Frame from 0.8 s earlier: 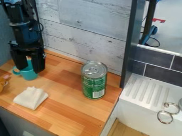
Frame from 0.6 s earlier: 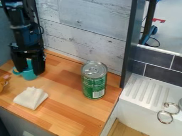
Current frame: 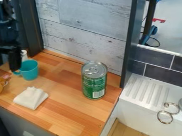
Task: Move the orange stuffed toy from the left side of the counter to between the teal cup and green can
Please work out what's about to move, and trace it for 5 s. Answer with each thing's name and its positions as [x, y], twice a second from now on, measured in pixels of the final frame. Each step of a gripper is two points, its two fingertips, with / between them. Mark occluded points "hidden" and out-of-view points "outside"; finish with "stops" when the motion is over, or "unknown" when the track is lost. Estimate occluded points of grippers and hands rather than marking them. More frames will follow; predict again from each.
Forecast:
orange stuffed toy: [1, 84] [1, 84] [1, 84] [1, 84] hidden hidden [11, 60] [26, 62] [42, 65] [57, 68] [58, 69]
black robot gripper: [0, 68]/[15, 71] [0, 67]/[3, 70] [0, 73]/[2, 77] [0, 79]/[4, 82] [0, 86]/[5, 89] [0, 74]/[3, 77] [13, 57]/[24, 60] [26, 60]/[38, 63] [40, 62]/[52, 66] [54, 64]/[65, 68] [54, 66]/[67, 70]

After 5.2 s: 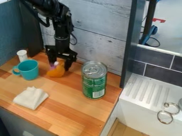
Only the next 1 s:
orange stuffed toy: [57, 70] [61, 69] [61, 68]
black robot gripper: [52, 66]/[67, 71] [51, 63]/[66, 68] [23, 60]/[41, 65]

